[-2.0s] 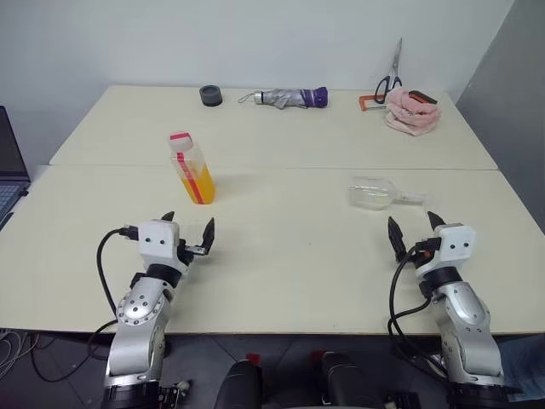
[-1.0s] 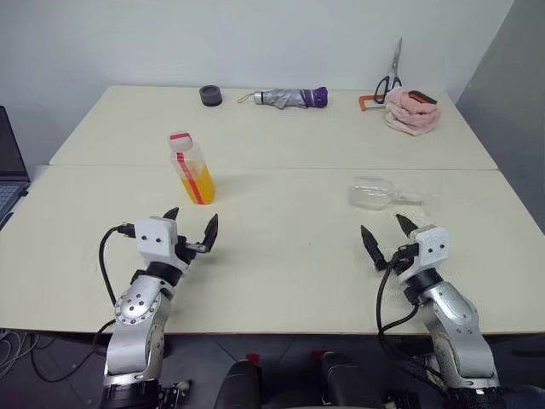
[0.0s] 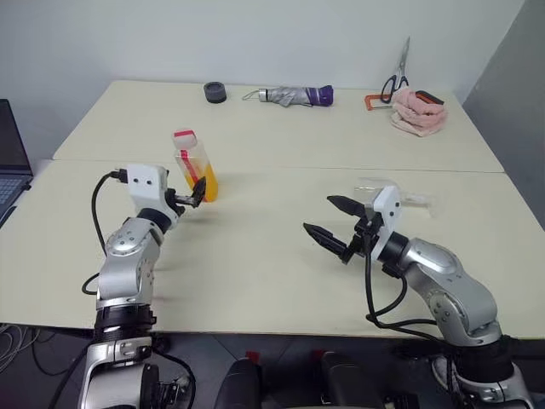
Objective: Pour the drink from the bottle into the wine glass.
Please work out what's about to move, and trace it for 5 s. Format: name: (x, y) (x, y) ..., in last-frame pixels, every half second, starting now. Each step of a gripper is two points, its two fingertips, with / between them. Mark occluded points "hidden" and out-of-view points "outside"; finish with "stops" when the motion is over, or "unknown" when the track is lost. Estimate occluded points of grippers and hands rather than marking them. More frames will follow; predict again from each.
clear bottle of orange drink: (195, 169) (195, 169) (196, 169) (198, 169) (201, 169) (224, 178) (261, 193) (294, 212) (313, 221) (315, 221) (319, 224)
white bottle cap with red stripe: (184, 138) (184, 138) (185, 138) (187, 138) (192, 140) (218, 150) (259, 166) (296, 187) (321, 199) stops
left gripper: (168, 170)/(204, 176) (173, 159)/(209, 165) (177, 154)/(214, 160) (183, 151)/(220, 157) (187, 153)/(214, 155) (212, 162)/(239, 167) (254, 177)/(278, 187) (295, 196)/(312, 213) (316, 210)/(328, 230) (318, 208)/(331, 227) (324, 209)/(337, 229)
right gripper: (303, 223)/(327, 197) (301, 219)/(325, 194) (302, 218)/(326, 193) (302, 216)/(326, 191) (301, 215)/(326, 190) (313, 214)/(338, 187) (336, 216)/(364, 192) (333, 218)/(361, 190) (303, 212)/(331, 181) (303, 200)/(321, 182) (309, 207)/(314, 185)

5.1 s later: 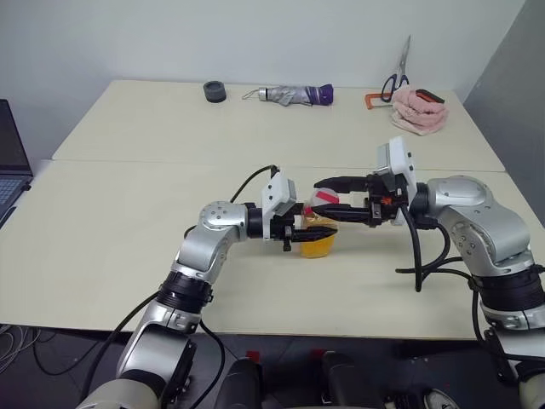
right gripper: (311, 209)/(313, 186) (308, 200)/(325, 177) (304, 190)/(333, 170) (307, 192)/(323, 176) (315, 208)/(323, 183) (315, 202)/(341, 173) (307, 193)/(336, 171) (305, 191)/(322, 176) (307, 201)/(318, 181) (316, 212)/(326, 180) (314, 208)/(334, 172)

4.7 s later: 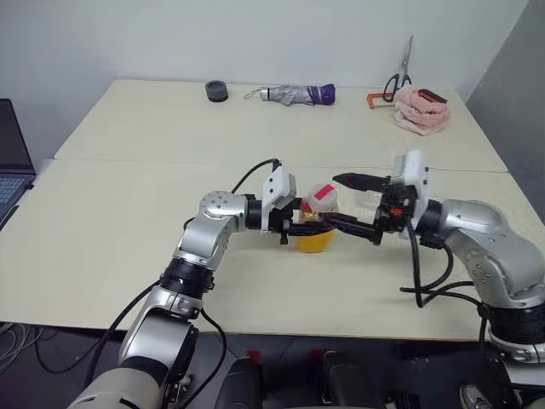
right gripper: (318, 215)/(332, 177) (311, 203)/(335, 168) (311, 200)/(339, 166) (314, 202)/(343, 169) (318, 205)/(347, 173) (316, 210)/(344, 177) (312, 208)/(334, 180) (307, 204)/(323, 183) (310, 216)/(323, 181) (310, 210)/(333, 170) (310, 199)/(343, 163)

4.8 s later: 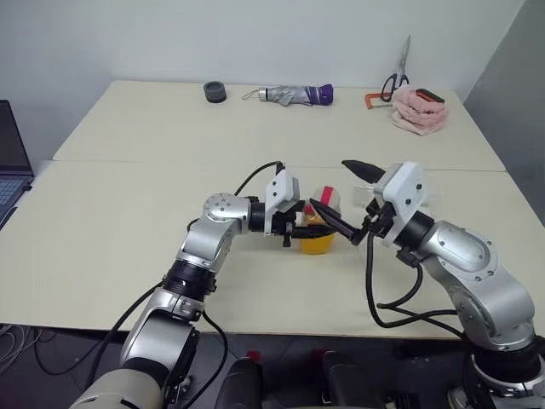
right gripper: (309, 198)/(341, 162) (312, 202)/(344, 165) (315, 205)/(347, 169) (321, 209)/(353, 173) (331, 213)/(362, 179) (325, 220)/(354, 182) (313, 206)/(343, 169) (315, 207)/(345, 170) (318, 207)/(347, 172) (318, 210)/(348, 174) (317, 213)/(345, 176)

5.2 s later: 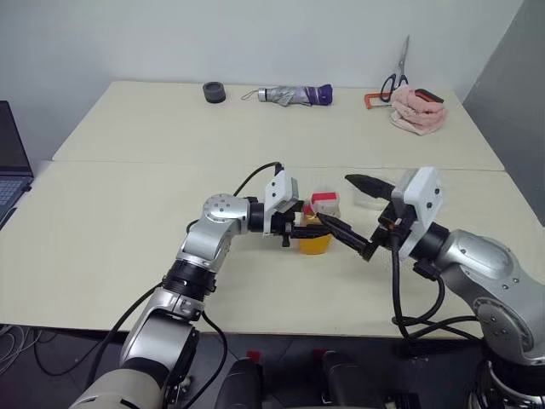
clear bottle of orange drink: (318, 222) (319, 223) (319, 223) (319, 223) (319, 223) (318, 222) (318, 221) (302, 205) (243, 182) (197, 169) (188, 166)
white bottle cap with red stripe: (324, 202) (325, 202) (325, 200) (325, 191) (345, 180) (398, 218) (436, 260) (439, 263) hidden hidden hidden
left gripper: (323, 208)/(336, 229) (323, 208)/(336, 230) (324, 208)/(336, 230) (324, 208)/(336, 230) (324, 208)/(336, 230) (322, 207)/(335, 229) (321, 206)/(335, 227) (302, 191)/(319, 208) (235, 169)/(259, 178) (184, 156)/(211, 158) (174, 156)/(207, 160)
right gripper: (316, 213)/(344, 176) (310, 212)/(336, 177) (311, 206)/(328, 183) (312, 197)/(327, 177) (331, 184)/(348, 165) (384, 218)/(403, 206) (417, 261)/(445, 251) (407, 253)/(438, 235) (336, 235)/(360, 206) (277, 223)/(296, 188) (265, 221)/(284, 185)

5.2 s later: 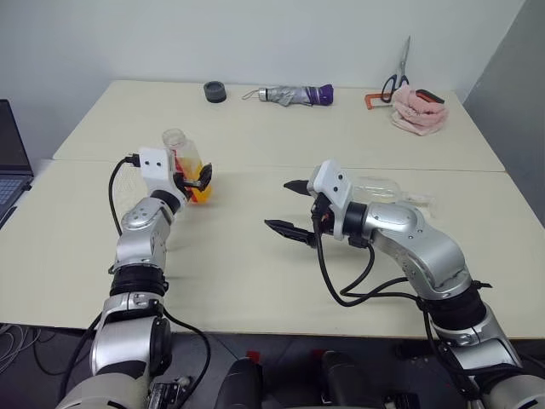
clear wine glass: (392, 195) (392, 195) (392, 195) (392, 195) (377, 188) (340, 172) (304, 163) (310, 171) (295, 173) (285, 173) (278, 176)
left gripper: (173, 158)/(210, 163) (169, 177)/(205, 182) (201, 199)/(235, 211) (269, 201)/(291, 227) (286, 210)/(302, 240) (265, 208)/(284, 234) (247, 206)/(268, 229) (237, 203)/(258, 227) (229, 193)/(252, 216) (223, 179)/(248, 204) (218, 164)/(246, 191)
right gripper: (264, 221)/(283, 185) (281, 231)/(301, 197) (345, 227)/(369, 194) (400, 215)/(422, 181) (387, 208)/(400, 179) (347, 192)/(356, 180) (306, 187)/(313, 184) (302, 192)/(310, 190) (285, 197)/(298, 192) (272, 202)/(293, 190) (266, 204)/(290, 189)

